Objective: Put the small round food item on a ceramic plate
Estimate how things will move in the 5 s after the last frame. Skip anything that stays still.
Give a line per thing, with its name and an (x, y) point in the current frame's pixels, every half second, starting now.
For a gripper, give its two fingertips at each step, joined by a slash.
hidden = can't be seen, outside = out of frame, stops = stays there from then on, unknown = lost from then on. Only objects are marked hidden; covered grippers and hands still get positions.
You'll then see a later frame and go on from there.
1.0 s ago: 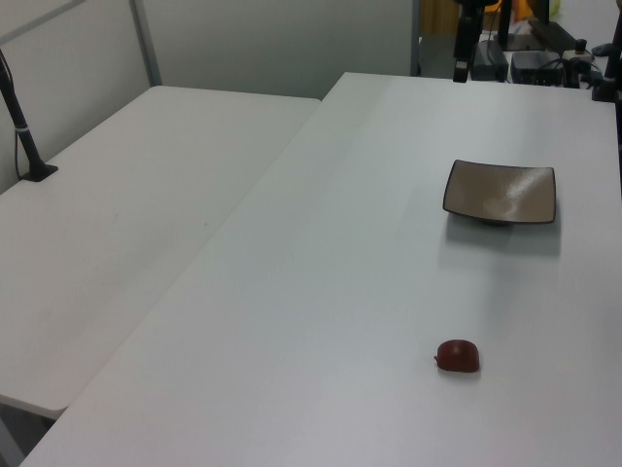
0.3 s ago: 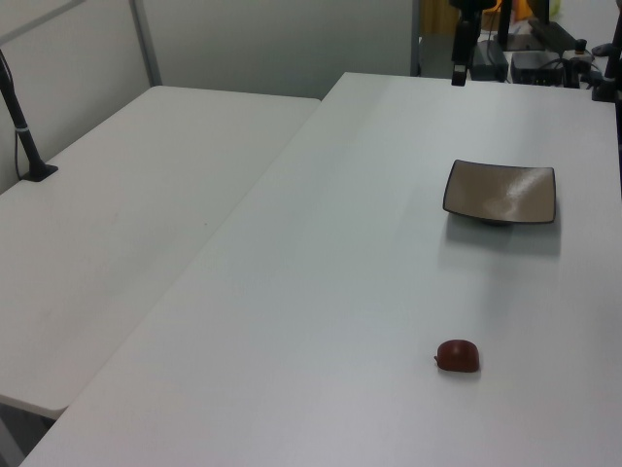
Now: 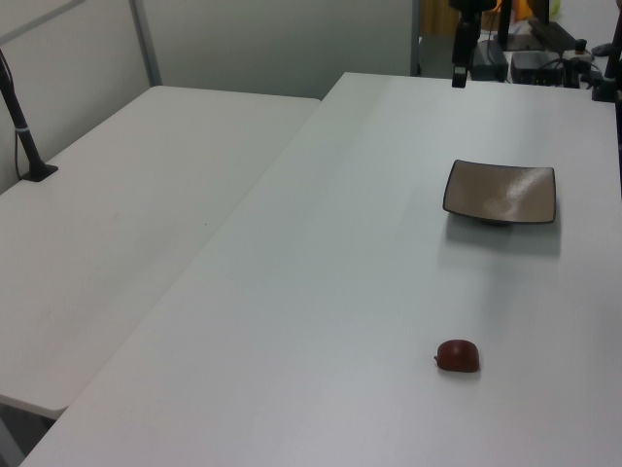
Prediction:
small reddish-brown food item: (458, 356) (458, 356) (458, 356) (458, 356) (458, 356) (458, 356) (458, 356) (458, 356) (457, 354) (451, 339) (442, 254)
gripper: (466, 71)/(459, 88) (462, 100)/(459, 119) (471, 138)/(471, 163) (483, 207)/(484, 239) (473, 269)/(474, 305) (469, 305)/(467, 343) (460, 326)/(457, 365) (462, 335)/(460, 374) (461, 350)/(461, 370) (454, 342)/(453, 356) (444, 256)/(440, 269)

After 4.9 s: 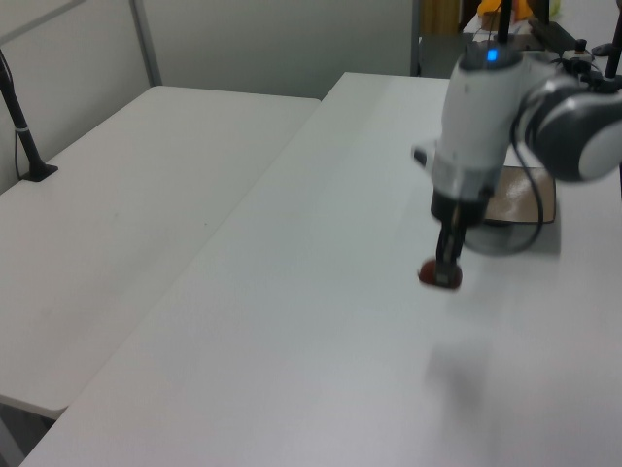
small reddish-brown food item: (440, 273) (451, 162) (463, 126) (472, 105) (472, 132) (484, 171) (488, 196) stops
gripper: (445, 276)/(441, 290) (453, 167)/(449, 177) (471, 122)/(469, 131) (474, 105)/(473, 113) (476, 133)/(474, 140) (487, 171)/(486, 180) (491, 196)/(491, 206) (492, 191)/(491, 205) (477, 142)/(474, 164) (464, 83)/(457, 99) (461, 68)/(455, 84)

